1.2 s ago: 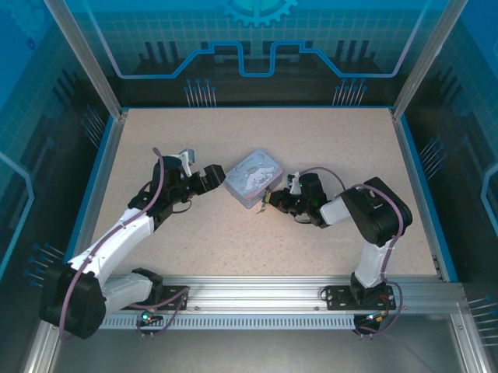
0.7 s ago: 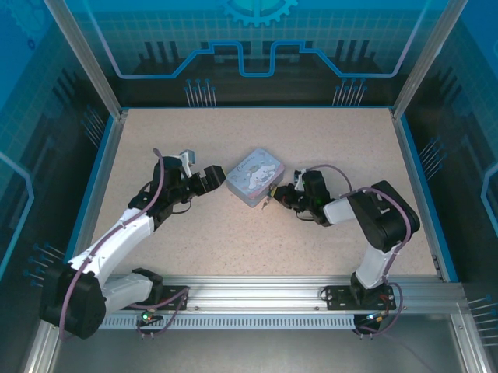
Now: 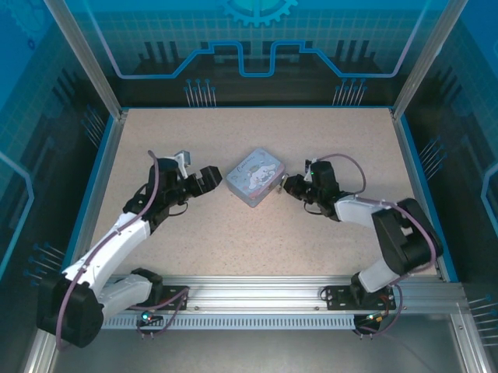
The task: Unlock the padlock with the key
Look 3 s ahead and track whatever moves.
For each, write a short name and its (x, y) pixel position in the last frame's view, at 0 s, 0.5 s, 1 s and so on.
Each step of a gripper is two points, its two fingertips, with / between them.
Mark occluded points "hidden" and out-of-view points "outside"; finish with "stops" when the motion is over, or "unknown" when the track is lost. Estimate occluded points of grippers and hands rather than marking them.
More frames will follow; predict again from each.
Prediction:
small blue padlock with key: (283, 183) (281, 204) (280, 218) (280, 227) stops
robot's left gripper: (199, 183)/(219, 174) (193, 181)/(213, 172) (193, 182)/(213, 172) (190, 185)/(211, 175) (163, 174)/(188, 164) (151, 183)/(179, 179) (164, 180)/(190, 180)
robot's right gripper: (285, 184)/(285, 184) (284, 204)/(284, 204) (278, 227)/(279, 227) (284, 221)/(291, 224) (313, 175)/(337, 178) (329, 181)/(355, 182) (327, 174)/(353, 173)

